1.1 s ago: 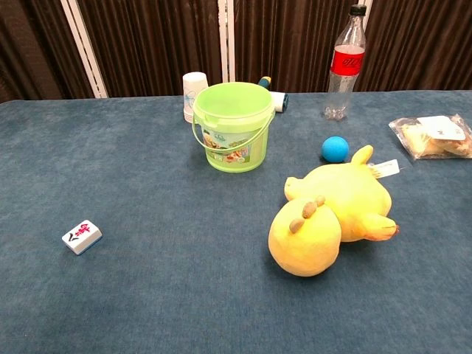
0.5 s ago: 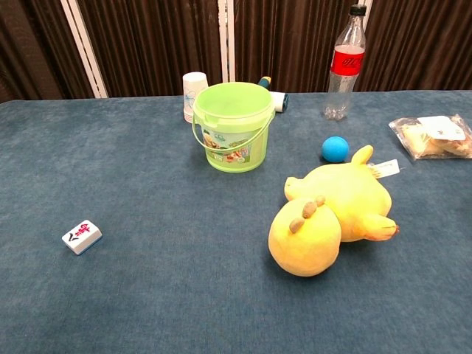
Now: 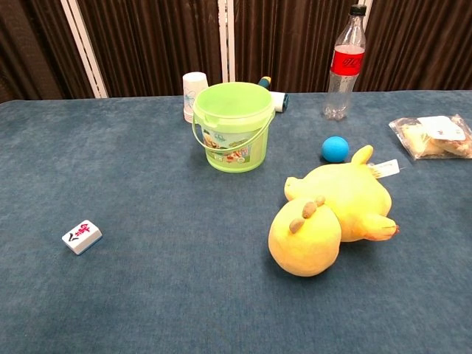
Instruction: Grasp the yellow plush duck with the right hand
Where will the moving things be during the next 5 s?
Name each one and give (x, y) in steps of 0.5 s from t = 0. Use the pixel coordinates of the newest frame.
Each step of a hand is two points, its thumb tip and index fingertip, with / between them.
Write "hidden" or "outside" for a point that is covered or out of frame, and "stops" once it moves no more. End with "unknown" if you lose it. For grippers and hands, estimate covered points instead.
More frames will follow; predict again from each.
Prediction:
yellow plush duck: (331, 212) (331, 212) (331, 212) (331, 212) (330, 211) (328, 209) (344, 194) (337, 212) (335, 215) (336, 209) (340, 196)
five-fingered robot hand: outside outside (435, 162)/(368, 126) (374, 192)/(309, 159) (346, 211)/(286, 182) (339, 212)/(282, 185) (362, 190)/(305, 166) (357, 219)/(298, 191) (352, 236)/(292, 204) (353, 224)/(296, 192) (359, 198)/(309, 165)

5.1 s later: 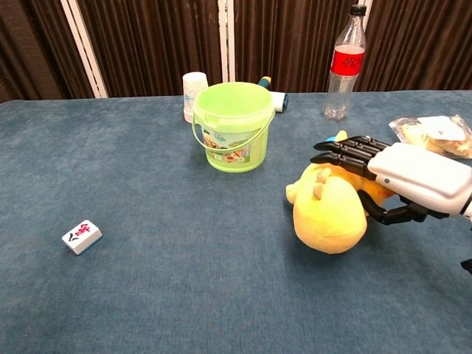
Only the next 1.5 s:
yellow plush duck: (341, 193) (339, 209) (342, 209) (346, 209)
five-fingered robot hand: (361, 192)/(311, 160) (363, 218)/(310, 180) outside outside

